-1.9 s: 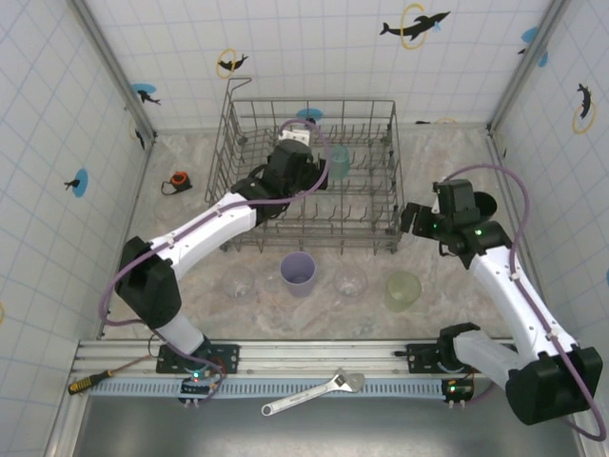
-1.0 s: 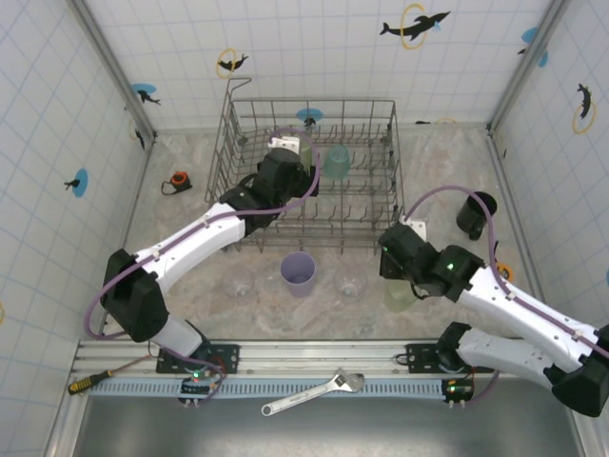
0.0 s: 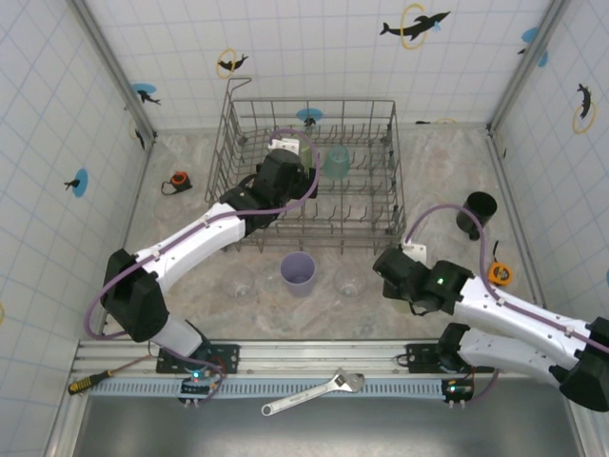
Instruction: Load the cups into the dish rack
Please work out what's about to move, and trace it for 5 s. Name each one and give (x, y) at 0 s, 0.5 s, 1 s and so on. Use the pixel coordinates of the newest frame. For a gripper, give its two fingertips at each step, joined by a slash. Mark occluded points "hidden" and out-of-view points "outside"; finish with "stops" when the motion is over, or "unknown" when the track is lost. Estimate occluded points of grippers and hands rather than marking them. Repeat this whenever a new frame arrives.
pale green translucent cup: (402, 291) hidden hidden hidden hidden (392, 144) (368, 144) (348, 145) (333, 144) (327, 143) (325, 142)
robot's left gripper: (279, 169)/(314, 172) (279, 170)/(314, 175) (281, 168)/(316, 173) (284, 166)/(319, 174) (283, 160)/(317, 166) (279, 150)/(311, 146) (299, 139)/(318, 122) (307, 145)/(317, 122) (310, 148)/(317, 124) (316, 148)/(321, 126) (323, 145)/(327, 127)
robot's right gripper: (394, 281)/(401, 282) (410, 271)/(411, 272) (422, 238)/(423, 238) (428, 200)/(429, 200) (421, 158)/(422, 158) (385, 143)/(387, 143) (365, 154)/(366, 154) (353, 146)/(353, 146) (338, 146)/(338, 146) (333, 144)/(333, 144) (328, 141)/(333, 141)

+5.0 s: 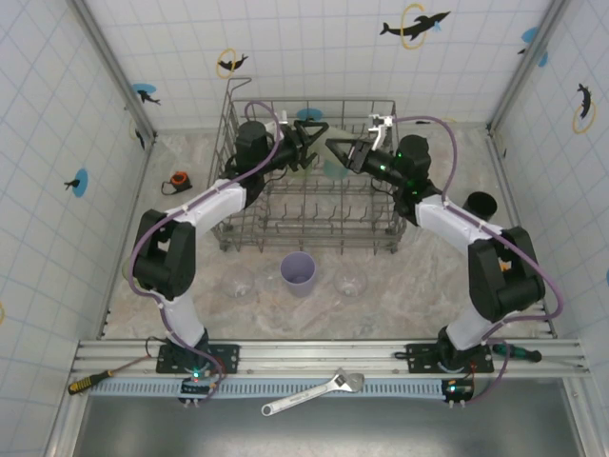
pale green translucent cup: (325, 142) (334, 131) (349, 114) (364, 129) (370, 139) (372, 146) (372, 151) (372, 156) stops
robot's left gripper: (324, 145)/(328, 127) (328, 132)/(336, 116) (338, 110)/(352, 99) (351, 117)/(371, 112) (356, 126)/(377, 126) (359, 126)/(380, 127) (359, 136)/(379, 139) (367, 145)/(387, 155) (366, 144)/(393, 159) (366, 132)/(395, 148) (343, 121)/(379, 134)
robot's right gripper: (328, 141)/(333, 141) (358, 142)/(379, 144) (399, 172)/(431, 175) (422, 188)/(457, 194) (425, 193)/(461, 199) (424, 198)/(460, 204) (425, 200)/(461, 205) (425, 199)/(461, 205) (425, 199)/(460, 205) (422, 201)/(457, 205) (416, 202)/(450, 208)

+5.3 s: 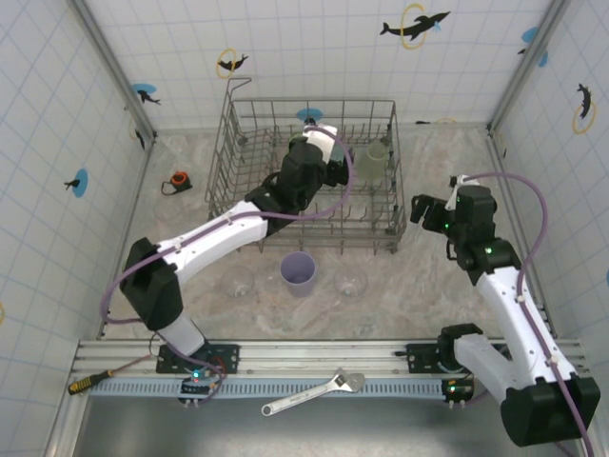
black mug: (477, 213) (477, 213) (477, 213) (477, 213) (477, 213) (478, 208) (471, 187) (452, 161) (396, 141) (364, 157) (348, 151)
robot's left gripper: (315, 140)/(351, 151) (284, 163)/(322, 172) (268, 160)/(305, 166) (269, 168)/(304, 173) (270, 171)/(305, 175) (270, 177)/(305, 181) (271, 179)/(305, 182) (272, 178)/(306, 181) (269, 173)/(303, 173) (255, 171)/(287, 164) (260, 161)/(284, 150)
robot's right gripper: (415, 200)/(449, 209) (432, 188)/(468, 200) (451, 198)/(483, 207) (457, 195)/(479, 201) (460, 200)/(474, 204) (462, 202)/(463, 202) (459, 197)/(461, 198) (441, 154)/(443, 154) (379, 127)/(382, 127) (357, 158)/(358, 158) (347, 147)/(348, 147)

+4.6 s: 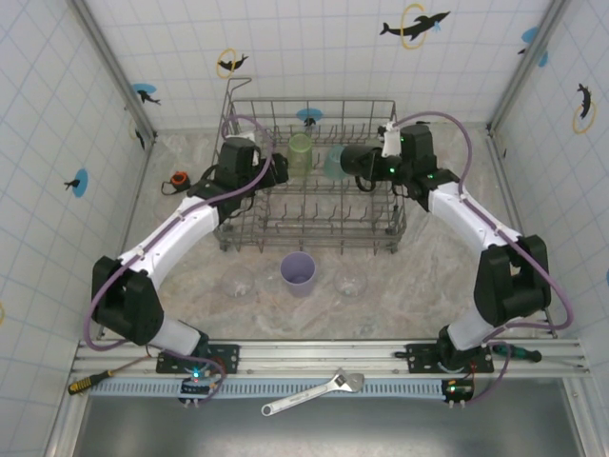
black mug: (361, 162) (345, 149) (330, 150) (317, 150) (312, 150) (306, 150) (301, 151) (298, 152) (297, 151) (296, 151) (283, 146)
robot's left gripper: (255, 170)/(286, 162) (263, 160)/(287, 148) (278, 149)/(291, 138) (285, 151)/(294, 142) (289, 151)/(295, 144) (286, 146)/(290, 141) (289, 152)/(293, 147) (289, 151)/(291, 146) (288, 151)/(290, 147) (285, 153)/(290, 147) (272, 146)/(285, 138)
robot's right gripper: (356, 160)/(357, 160) (343, 147)/(344, 147) (327, 149)/(328, 148) (321, 147)/(321, 147) (314, 150)/(314, 150) (311, 144)/(310, 144) (308, 148)/(308, 148) (305, 147)/(305, 147) (304, 147)/(303, 146) (313, 141)/(312, 140) (335, 136)/(344, 134)

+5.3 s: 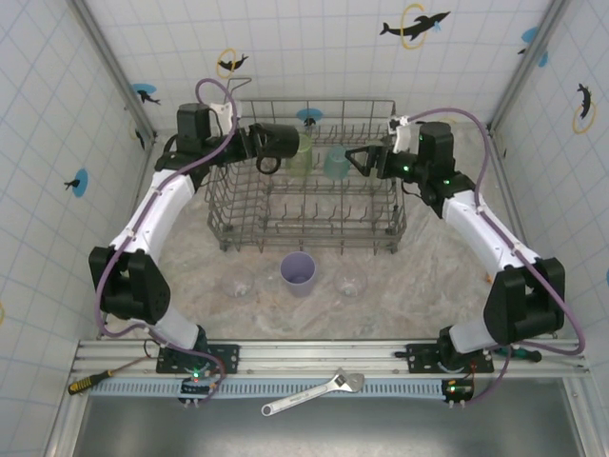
black mug: (276, 143) (275, 154) (274, 164) (274, 172) (275, 179) (277, 185) stops
robot's left gripper: (258, 143)/(277, 136) (258, 151)/(282, 150) (254, 157)/(281, 158) (260, 164)/(287, 167) (260, 171)/(286, 175) (262, 177)/(288, 181) (264, 178)/(289, 182) (263, 178)/(289, 182) (260, 163)/(292, 166) (247, 150)/(282, 150) (241, 172)/(274, 170)
robot's right gripper: (347, 153)/(368, 152) (365, 179)/(394, 178) (375, 193)/(405, 192) (379, 201)/(409, 200) (380, 203)/(410, 202) (380, 205)/(410, 204) (380, 207)/(410, 207) (380, 208)/(411, 207) (380, 208)/(411, 208) (370, 212)/(400, 207) (329, 251)/(355, 229)

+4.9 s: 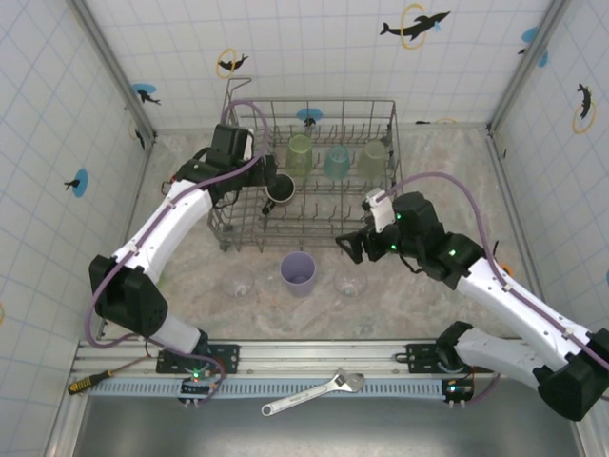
purple plastic cup: (299, 274) (299, 274) (299, 274) (296, 273) (285, 267) (283, 255) (285, 243) (298, 206) (334, 163) (339, 157) (336, 151)
robot's left gripper: (241, 170)/(275, 169) (240, 174)/(274, 171) (241, 174)/(275, 171) (243, 174)/(276, 171) (244, 177)/(277, 173) (245, 175)/(278, 172) (246, 175)/(278, 172) (245, 173)/(278, 170) (250, 161)/(283, 157) (274, 153)/(303, 148) (296, 151)/(314, 142)
robot's right gripper: (338, 240)/(365, 222) (306, 283)/(327, 252) (296, 295)/(311, 264) (290, 296)/(300, 270) (288, 285)/(288, 282) (290, 275)/(291, 274) (295, 261)/(295, 259) (306, 221)/(307, 220) (336, 173)/(338, 172) (346, 166)/(347, 165) (345, 155)/(345, 154)

